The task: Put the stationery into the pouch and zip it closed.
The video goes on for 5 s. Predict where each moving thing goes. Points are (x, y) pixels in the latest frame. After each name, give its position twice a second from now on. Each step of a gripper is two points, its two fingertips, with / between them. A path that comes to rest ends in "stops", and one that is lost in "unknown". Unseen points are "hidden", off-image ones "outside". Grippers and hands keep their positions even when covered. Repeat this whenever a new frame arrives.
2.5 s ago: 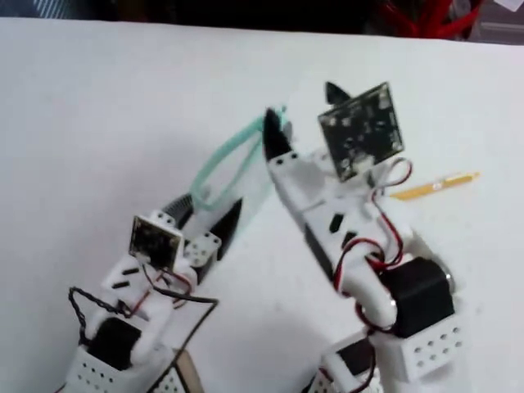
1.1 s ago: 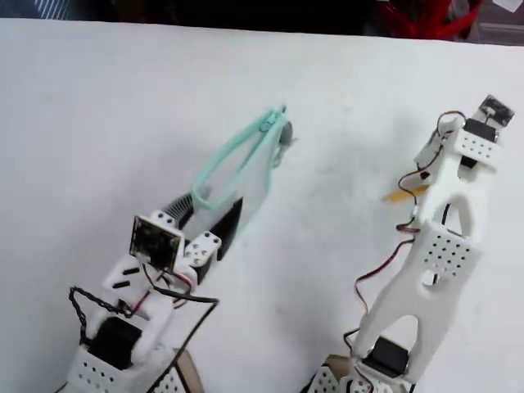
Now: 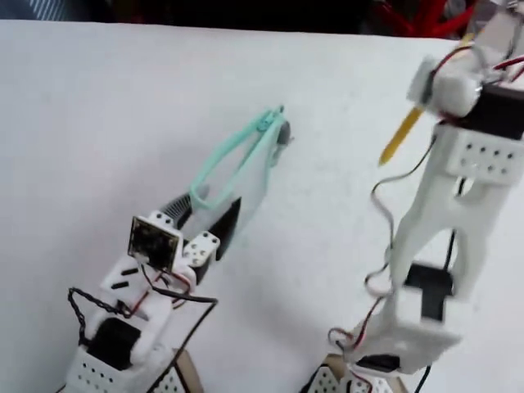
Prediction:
yellow pen: (426, 100) (279, 54) (187, 93) (183, 83) (182, 90) (216, 147) (223, 181) hidden hidden (180, 190) (212, 189)
translucent pouch with teal zipper: (237, 179) (237, 179) (237, 179) (237, 179) (237, 179) (237, 179) (237, 179) (213, 180) (191, 185) (189, 178) (229, 167)
left gripper: (206, 191)/(242, 196) (206, 191)/(242, 196) (206, 191)/(242, 196) (206, 191)/(242, 196) (206, 191)/(242, 196) (206, 191)/(242, 196) (206, 191)/(242, 196) (183, 188)/(228, 191) (163, 185)/(216, 182) (164, 179)/(195, 171) (206, 172)/(233, 172)
right gripper: (423, 97)/(435, 92) (264, 73)/(287, 62) (181, 101)/(196, 90) (173, 83)/(188, 73) (169, 90)/(183, 79) (208, 137)/(233, 117) (281, 108)/(321, 97) (308, 109)/(350, 99) (285, 148)/(325, 133) (295, 147)/(334, 134) (331, 155)/(372, 149)

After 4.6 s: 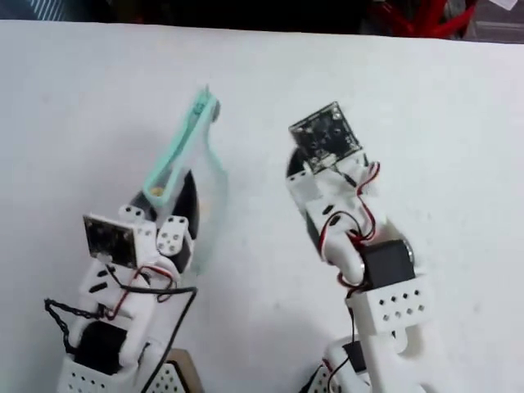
yellow pen: (180, 190) (219, 188) hidden (258, 170) hidden hidden hidden hidden hidden hidden hidden
translucent pouch with teal zipper: (189, 177) (239, 165) (272, 155) (273, 157) (278, 158) (285, 160) (285, 158) (282, 155) (279, 151) (312, 147) (298, 173)
left gripper: (164, 178)/(191, 169) (217, 170)/(243, 173) (250, 158)/(271, 160) (250, 162)/(272, 164) (255, 165)/(275, 167) (260, 167)/(278, 171) (261, 172)/(282, 180) (258, 179)/(286, 193) (256, 185)/(291, 207) (231, 189)/(272, 216) (219, 162)/(258, 184)
right gripper: (297, 147)/(336, 134) (340, 157)/(381, 153) (347, 154)/(388, 153) (330, 155)/(371, 150) (315, 151)/(357, 144) (301, 146)/(345, 136) (296, 141)/(334, 131) (297, 135)/(325, 127) (299, 129)/(315, 123) (314, 139)/(322, 128) (313, 168)/(316, 153)

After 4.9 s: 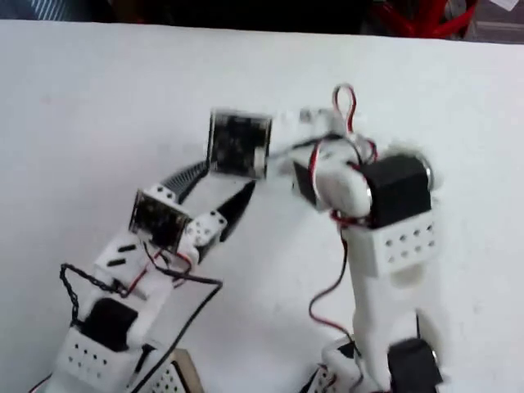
yellow pen: hidden hidden hidden hidden (318, 168) (313, 161) (301, 165) (300, 167) (300, 167) (280, 121) (309, 136)
translucent pouch with teal zipper: (300, 163) (292, 214) (288, 200) (285, 185) (287, 170) (288, 165) (285, 165) (286, 165) (286, 165) (272, 165) (279, 157)
left gripper: (216, 160)/(256, 179) (232, 170)/(267, 203) (226, 157)/(251, 180) (220, 145)/(235, 158) (223, 128)/(231, 136) (220, 117)/(228, 125) (242, 107)/(251, 113) (242, 107)/(251, 113) (241, 111)/(249, 115) (255, 110)/(264, 117) (263, 101)/(272, 109)
right gripper: (315, 160)/(318, 145) (303, 202)/(306, 183) (311, 183)/(318, 155) (319, 163)/(329, 127) (337, 143)/(367, 89) (339, 147)/(371, 124) (342, 160)/(375, 146) (410, 142)/(419, 143) (361, 121)/(370, 116) (303, 138)/(312, 135) (338, 148)/(369, 144)

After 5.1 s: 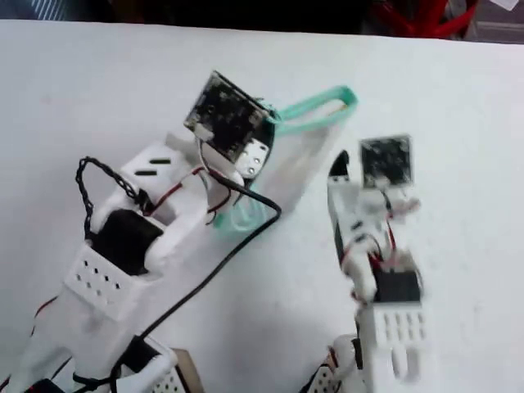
yellow pen: (315, 139) (329, 145) (328, 165) (365, 195) (352, 203) (327, 207) (301, 210) (293, 219) (287, 225) hidden (284, 194)
translucent pouch with teal zipper: (280, 155) (295, 178) (296, 207) (352, 185) (336, 194) (301, 210) (267, 227) (265, 233) (262, 234) (256, 211) (256, 181)
left gripper: (264, 99)/(273, 107) (298, 140)/(305, 148) (327, 131)/(335, 144) (340, 106)/(346, 119) (310, 130)/(316, 141) (271, 166)/(277, 175) (231, 201)/(237, 209) (232, 209)/(238, 216) (226, 205)/(233, 212) (206, 159)/(212, 167) (231, 138)/(239, 147)
right gripper: (345, 150)/(380, 146) (332, 189)/(378, 179) (325, 201)/(370, 189) (333, 204)/(404, 195) (326, 209)/(396, 186) (315, 215)/(376, 173) (305, 220)/(357, 160) (303, 218)/(331, 167) (304, 217)/(311, 178) (304, 211)/(310, 196) (276, 192)/(290, 180)

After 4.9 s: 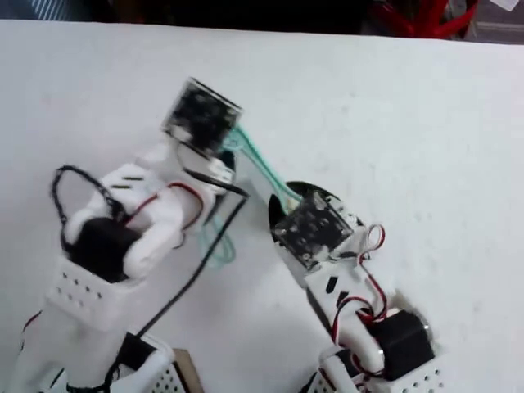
yellow pen: (282, 195) (292, 188) (301, 181) (290, 200) (283, 202) (234, 147) (264, 176) (282, 217) (283, 210) (254, 192) (238, 184)
translucent pouch with teal zipper: (255, 182) (263, 178) (271, 175) (269, 184) (260, 178) (237, 127) (264, 163) (270, 192) (265, 185) (237, 174) (222, 170)
left gripper: (225, 134)/(233, 143) (255, 155)/(263, 164) (285, 176)/(293, 185) (274, 157)/(296, 171) (278, 178)/(290, 189) (303, 219)/(309, 228) (273, 191)/(281, 201) (258, 154)/(267, 163) (222, 129)/(232, 136) (204, 117)/(214, 123) (199, 116)/(208, 122)
right gripper: (273, 194)/(287, 183) (288, 183)/(302, 171) (302, 172)/(316, 160) (280, 194)/(296, 182) (274, 200)/(292, 188) (264, 188)/(285, 185) (281, 196)/(297, 184) (277, 206)/(295, 201) (268, 202)/(309, 177) (263, 206)/(321, 173) (250, 195)/(311, 160)

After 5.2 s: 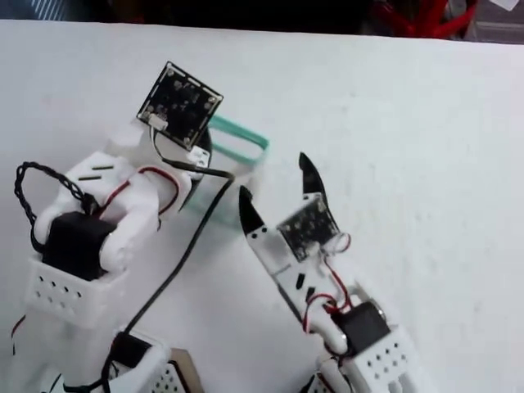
translucent pouch with teal zipper: (220, 170) (211, 172) (216, 180) (220, 180) (222, 174) (222, 175) (221, 187) (222, 189) (224, 183) (227, 177) (228, 174)
left gripper: (199, 117)/(209, 124) (196, 116)/(205, 122) (196, 117)/(206, 123) (208, 131)/(217, 138) (227, 154)/(236, 162) (234, 164)/(243, 172) (224, 154)/(233, 163) (229, 162)/(238, 170) (246, 181)/(254, 189) (263, 199)/(270, 208) (275, 219)/(281, 229)
right gripper: (242, 185)/(301, 151) (229, 181)/(254, 162) (231, 192)/(250, 175) (239, 199)/(259, 181) (248, 200)/(268, 183) (250, 206)/(272, 187) (242, 221)/(268, 195) (240, 221)/(265, 196) (241, 211)/(263, 192) (242, 202)/(261, 187) (239, 196)/(257, 183)

